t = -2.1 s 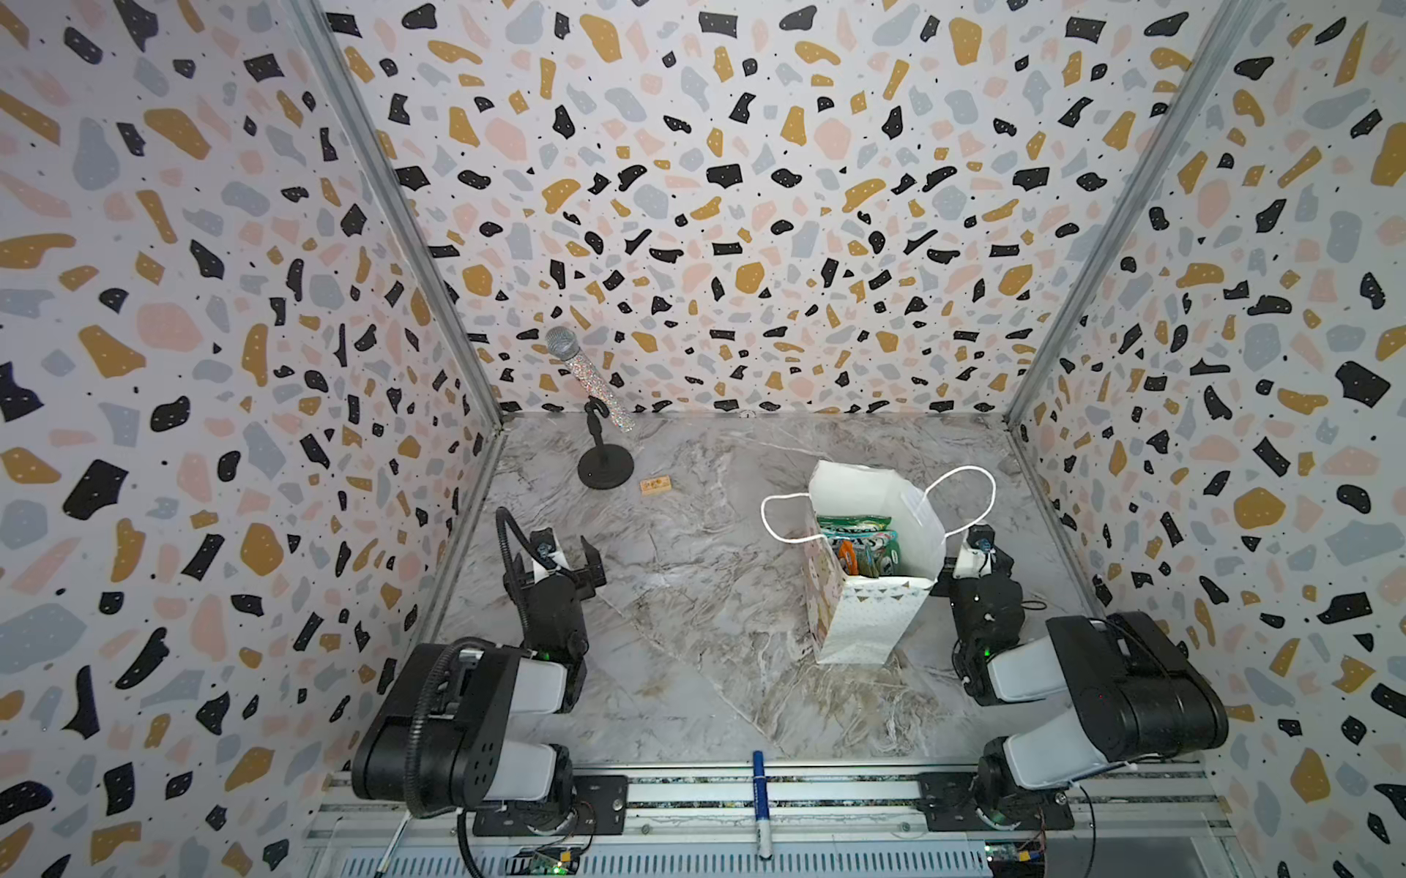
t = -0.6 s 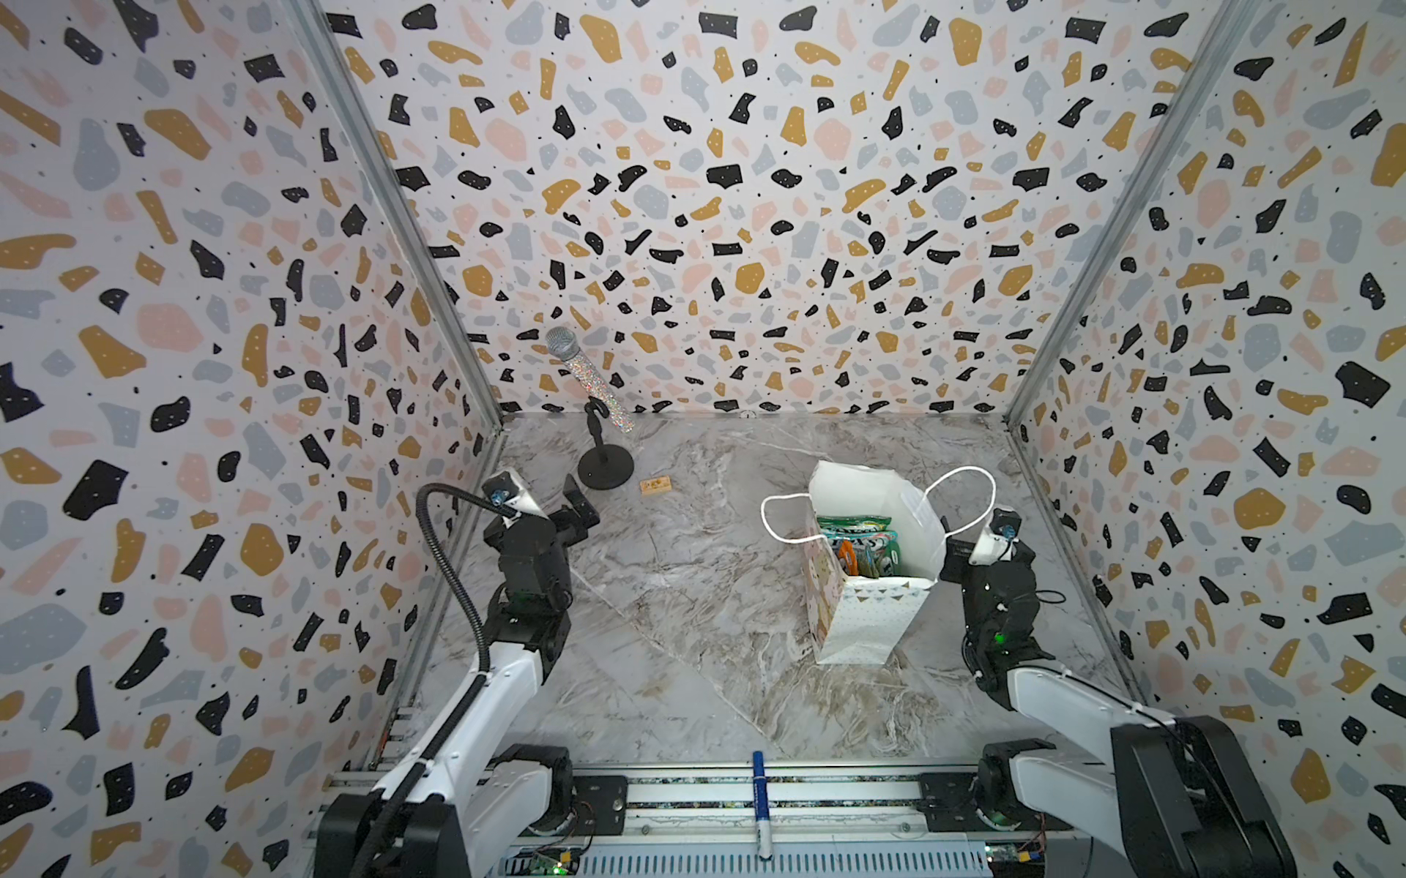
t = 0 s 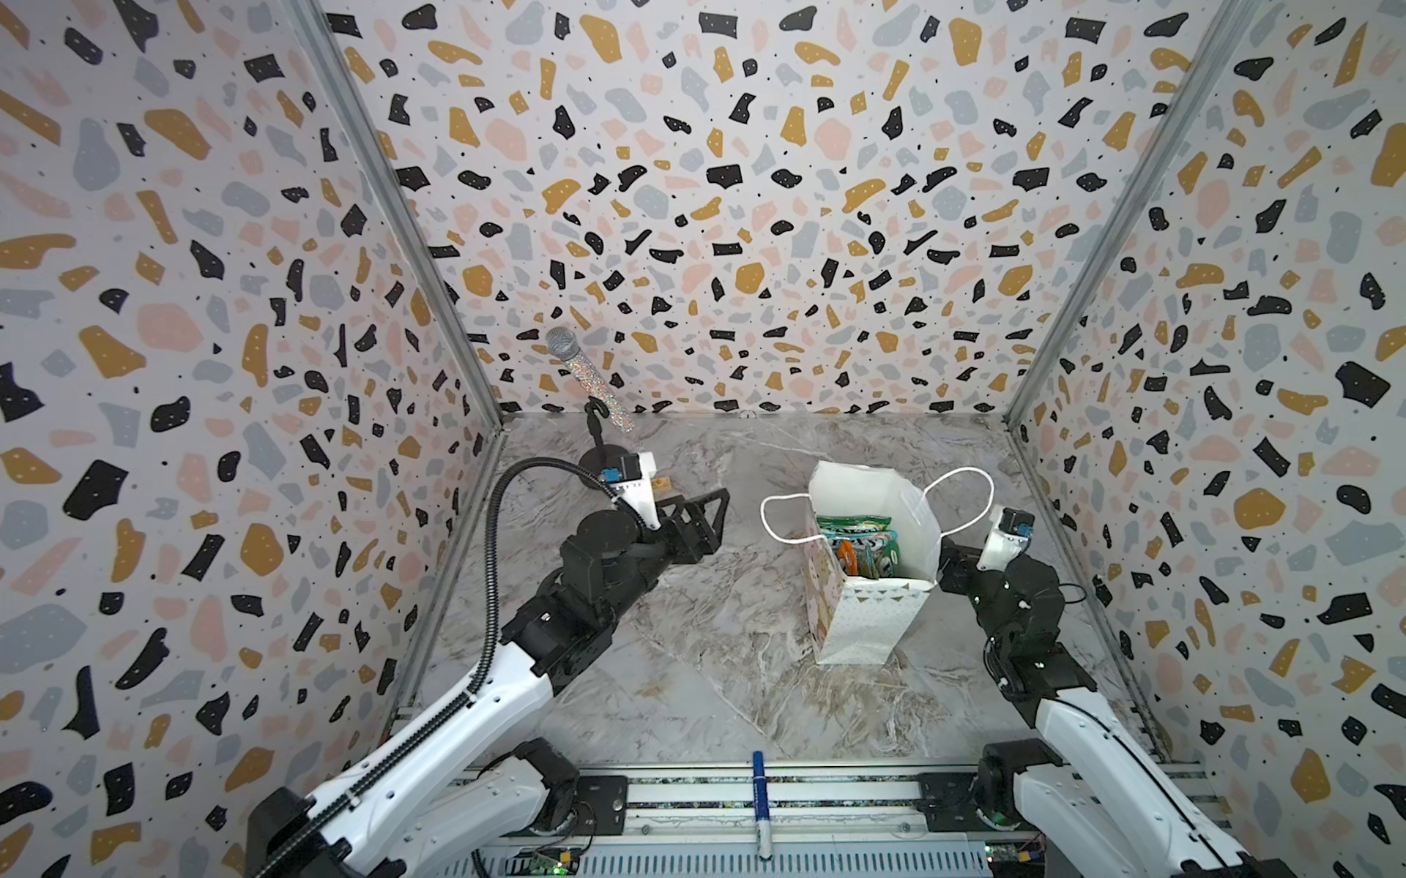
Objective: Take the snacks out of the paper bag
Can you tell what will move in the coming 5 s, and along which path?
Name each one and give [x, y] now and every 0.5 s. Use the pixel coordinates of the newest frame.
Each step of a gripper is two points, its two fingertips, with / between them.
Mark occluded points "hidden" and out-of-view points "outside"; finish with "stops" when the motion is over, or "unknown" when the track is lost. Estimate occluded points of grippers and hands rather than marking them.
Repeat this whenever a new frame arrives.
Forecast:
white paper bag: [872, 562] [871, 562] [870, 562] [862, 561] [813, 552] [739, 528] [701, 499] [700, 498] [729, 522] [756, 544] [754, 544]
teal Fox's candy packet: [868, 551] [868, 551] [868, 551] [859, 550] [812, 546] [748, 519] [709, 485] [703, 484] [721, 514] hidden hidden
dark green snack packet: [857, 540] [857, 540] [856, 540] [847, 539] [804, 533] [752, 511] [716, 483] [712, 484] [739, 530] [743, 551] [743, 552]
orange snack packet: [848, 558] [848, 558] [848, 558] [840, 557] [795, 550] [733, 526] [696, 500] [689, 493] [709, 523] [722, 542] [721, 543]
robot's left gripper: [683, 498]/[725, 494] [752, 501]/[781, 499] [779, 493]/[782, 492] [776, 479]/[778, 479] [750, 447]/[751, 447] [716, 416]/[718, 417] [711, 391]/[713, 392] [717, 422]/[719, 423] [778, 466]/[780, 467] [807, 489]/[809, 490] [804, 492]/[805, 493]
robot's right gripper: [934, 527]/[987, 537] [922, 536]/[974, 543] [917, 537]/[969, 543] [918, 545]/[970, 554] [847, 565]/[886, 558] [760, 571]/[794, 557] [718, 542]/[751, 530] [752, 552]/[789, 542] [843, 540]/[888, 542] [869, 533]/[919, 534] [823, 542]/[860, 516]

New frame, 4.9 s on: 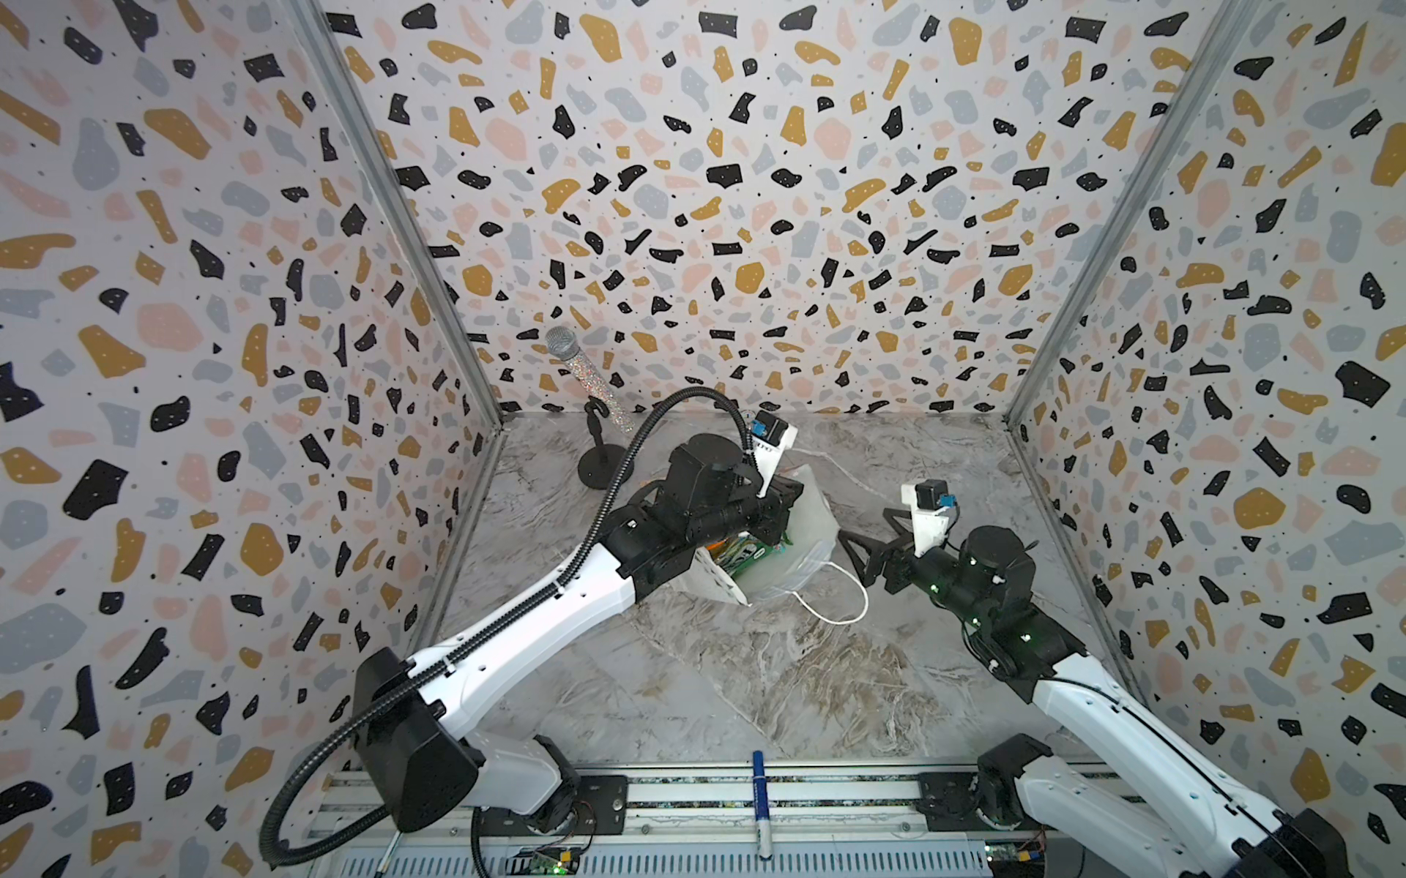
white paper bag: [756, 542] [749, 551] [746, 559] [744, 563] [743, 558] [742, 555] [741, 555] [741, 567] stops
robot's left gripper: [804, 491]/[805, 492] [801, 491]/[802, 492] [784, 481]/[786, 482] [768, 488]/[770, 489] [756, 484]/[758, 486] [759, 491]/[761, 492] stops
robot's right gripper: [842, 534]/[882, 514] [769, 570]/[798, 542] [768, 589]/[799, 563] [767, 603]/[797, 577] [766, 564]/[785, 550] [771, 547]/[782, 540] [754, 558]/[767, 546] [743, 597]/[760, 577] [755, 563]/[767, 553] [753, 553]/[765, 545] [752, 550]/[764, 542]

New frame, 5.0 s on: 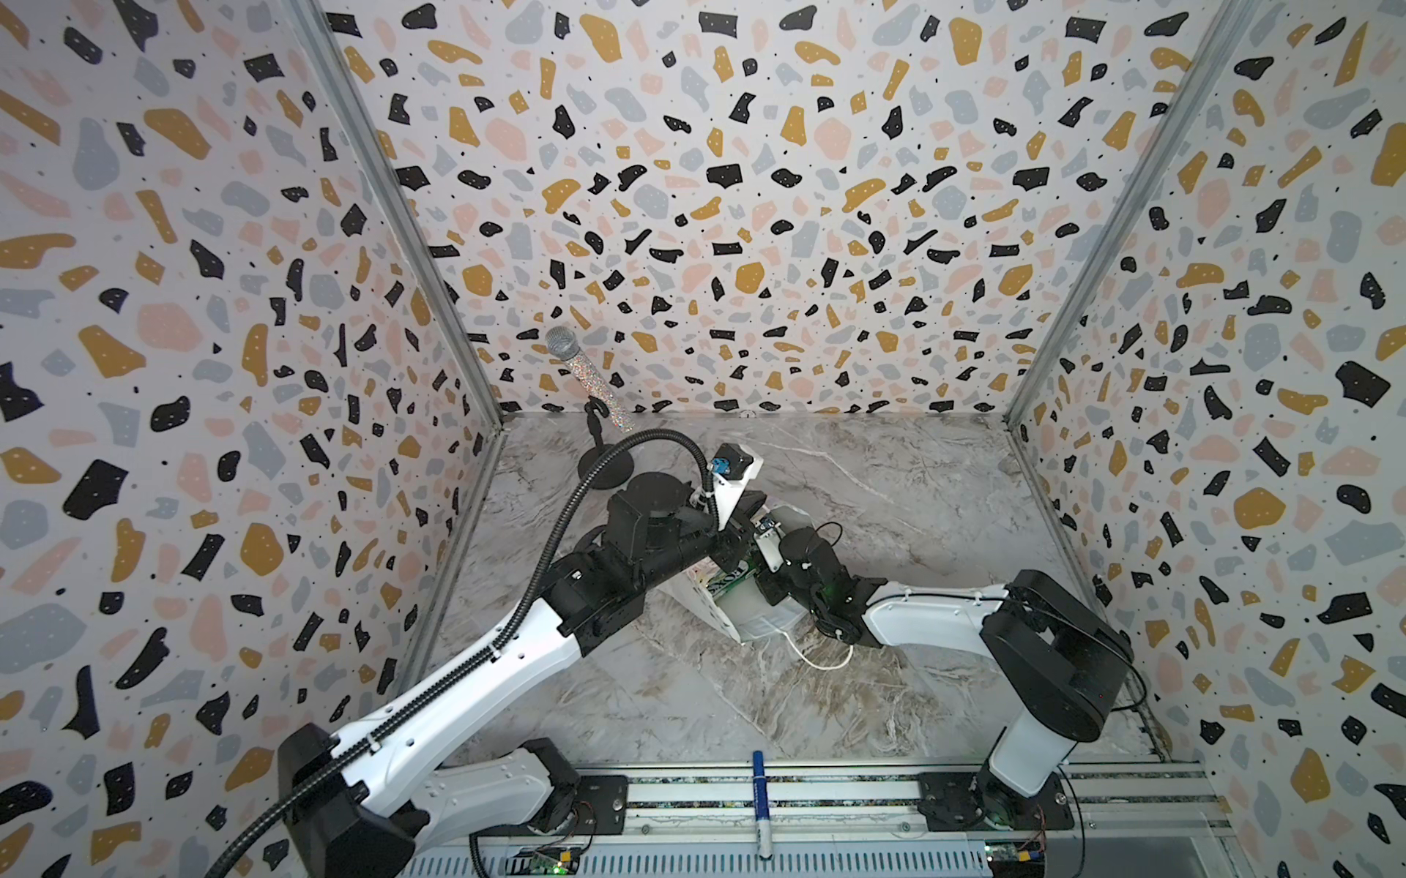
teal Fox's candy packet: [743, 544] [743, 544] [756, 540] [785, 540] [839, 505] [886, 498] [873, 492] [847, 478] [856, 487] [857, 493] [859, 498]
robot's right gripper: [752, 550]/[764, 543] [755, 550]/[756, 549] [769, 560]/[770, 559] [793, 561]/[793, 560] [833, 516]/[834, 515] [897, 476]/[897, 476] [871, 495]/[871, 494] [841, 473]/[842, 473] [865, 489]/[866, 489] [874, 502]/[880, 502] [887, 495]/[908, 495]

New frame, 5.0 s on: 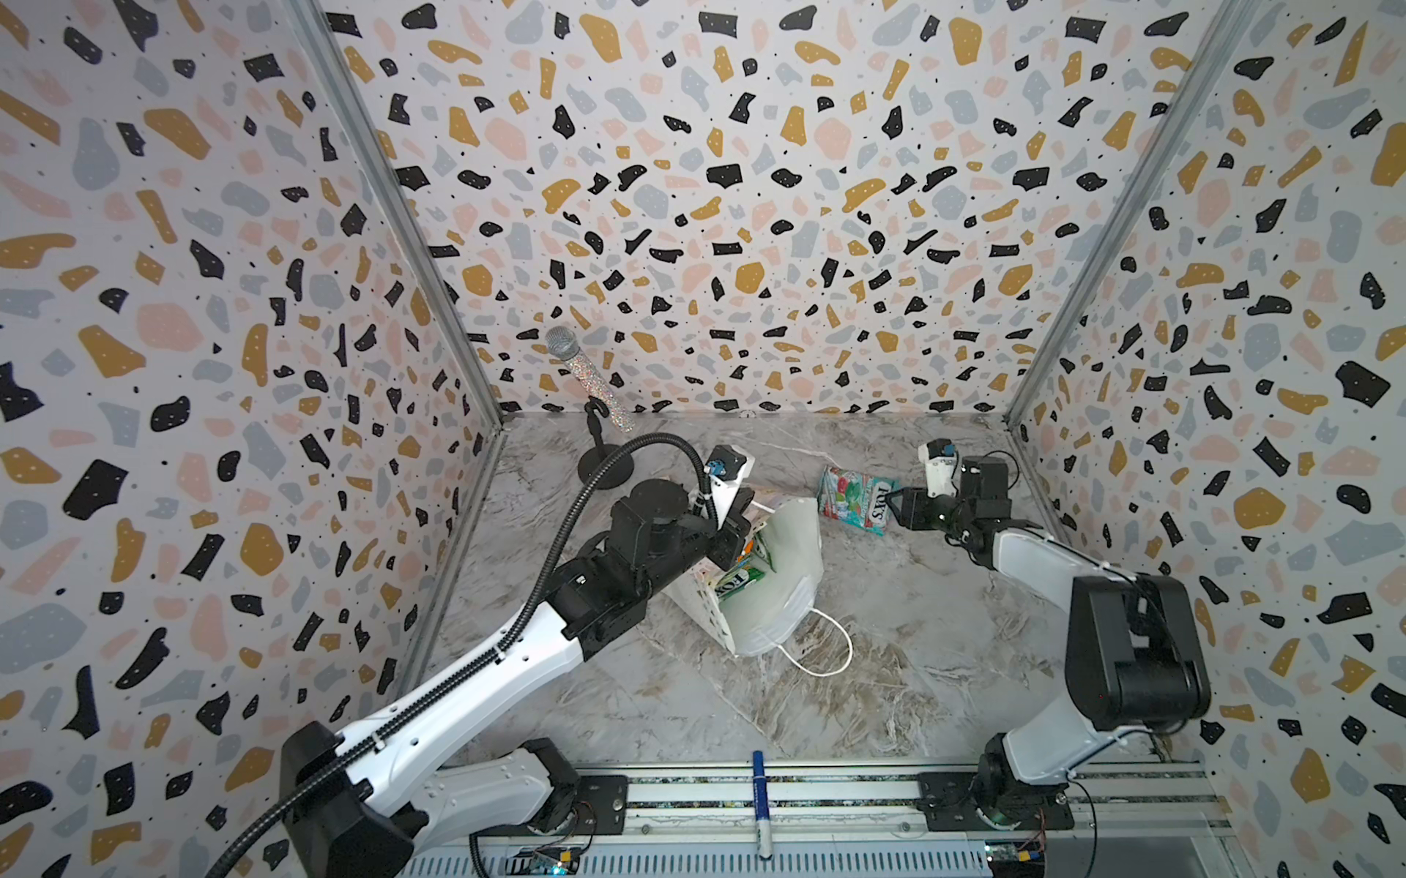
robot's right gripper: [889, 495]/[909, 495] [869, 516]/[888, 506] [797, 576]/[810, 556] [755, 590]/[770, 573] [759, 581]/[775, 569] [758, 566]/[769, 560] [748, 555]/[759, 549] [757, 547]/[757, 547] [762, 545]/[764, 544] [750, 552]/[767, 540] [753, 542]/[753, 541]

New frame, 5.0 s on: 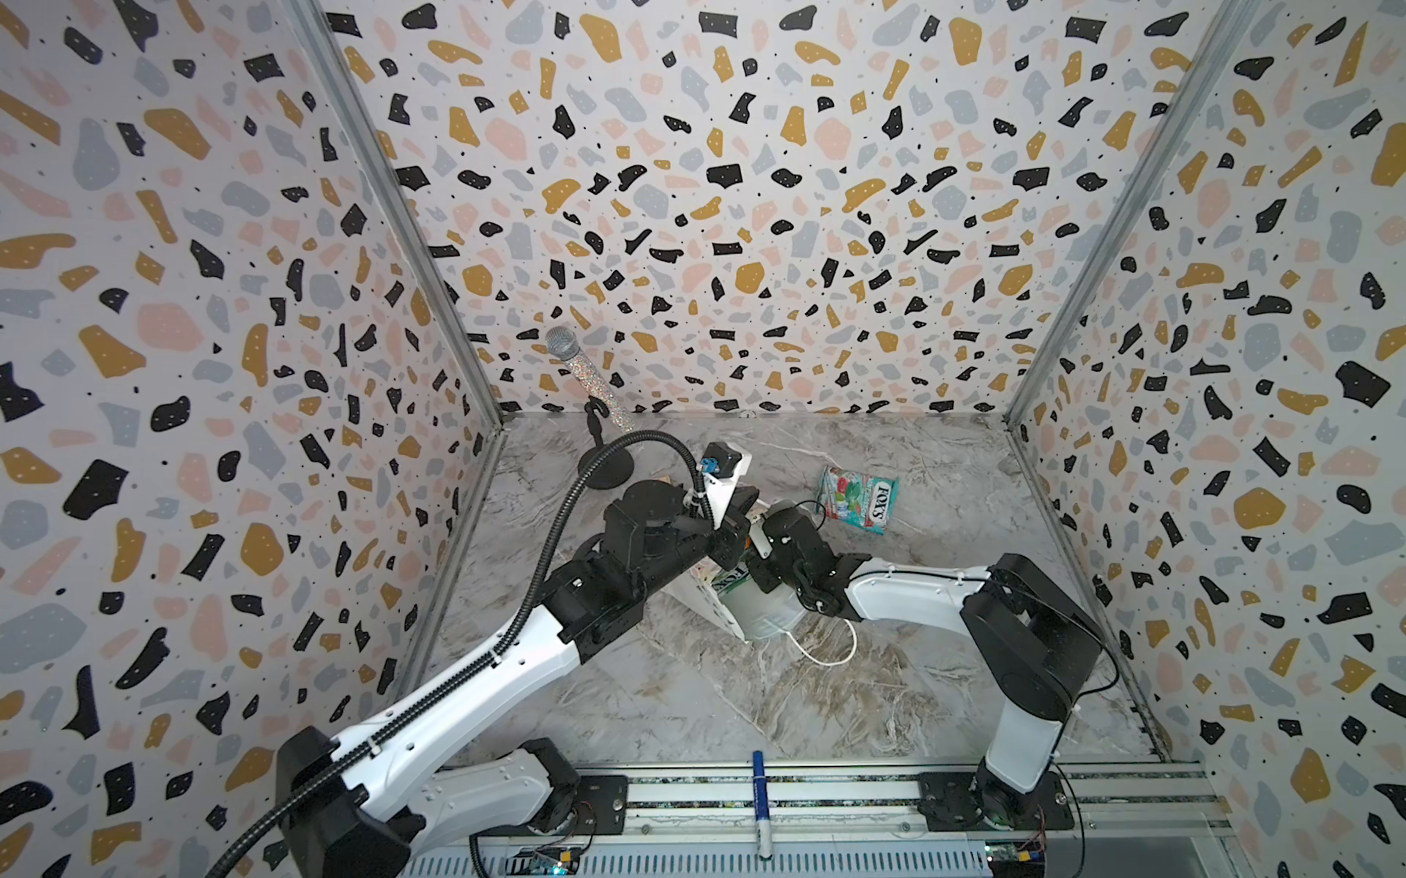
yellow-green Fox's candy packet: [743, 547] [765, 540] [792, 533] [850, 506] [925, 465] [939, 482] [936, 501] [934, 509] stops
robot's right gripper: [753, 542]/[753, 541] [770, 550]/[770, 550] [800, 554]/[801, 554] [844, 523]/[844, 523] [919, 481]/[919, 481] [936, 484]/[937, 484] [936, 501]/[936, 501] [946, 520]/[947, 520] [940, 523]/[956, 527] [946, 507]/[978, 515] [886, 513]/[912, 508]

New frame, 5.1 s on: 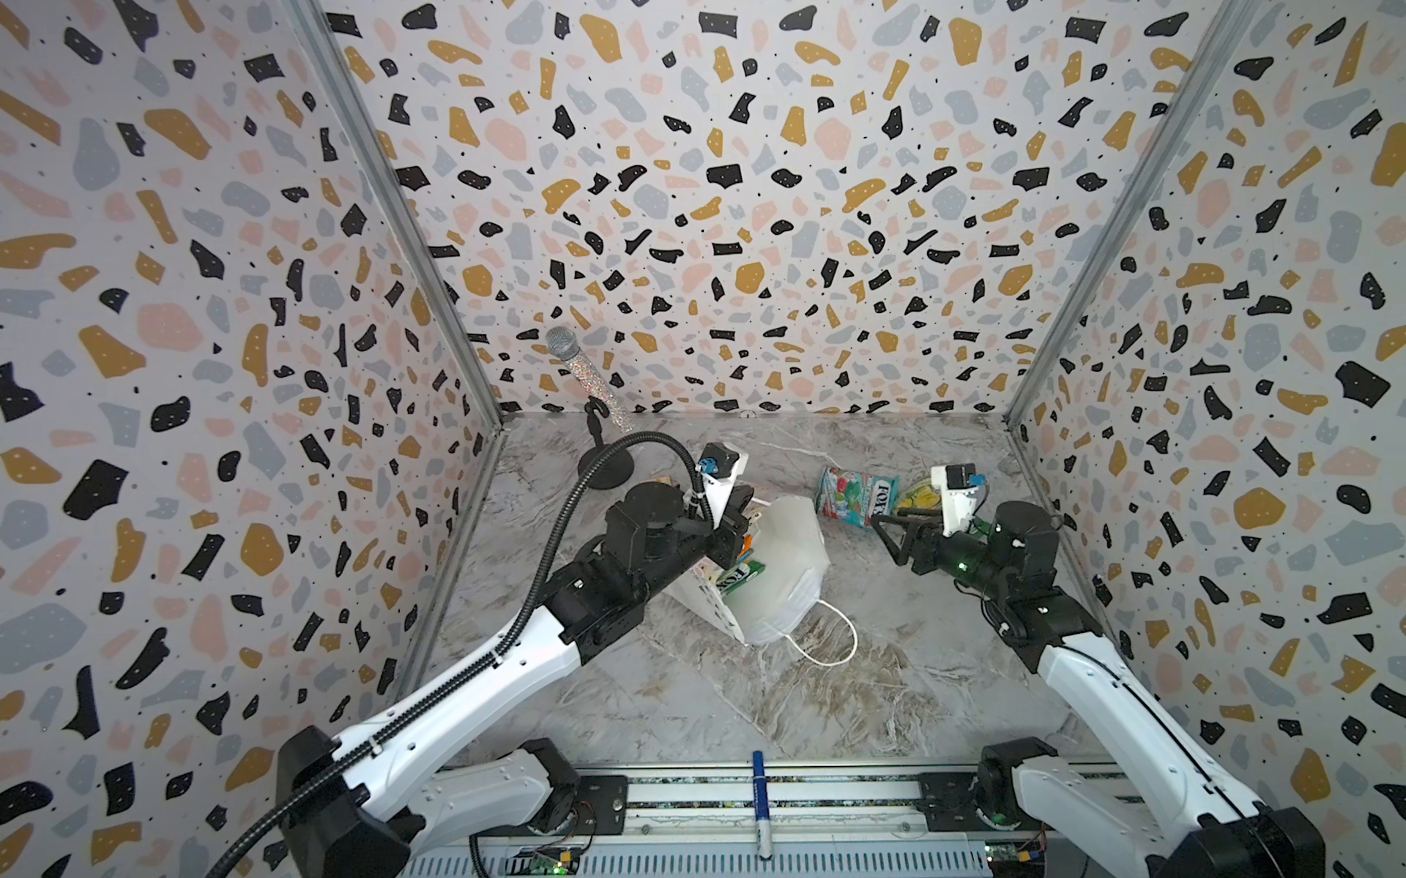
teal and red candy packet: hidden hidden hidden hidden hidden hidden hidden hidden [740, 542] [769, 535] [797, 528]
robot's right gripper: [873, 519]/[897, 513] [786, 580]/[802, 566] [743, 582]/[757, 573] [715, 558]/[727, 557] [715, 541]/[726, 546] [705, 534]/[717, 541] [702, 531]/[708, 535] [711, 534]/[711, 535] [728, 538]/[729, 538] [753, 549]/[754, 549] [783, 547]/[783, 546]

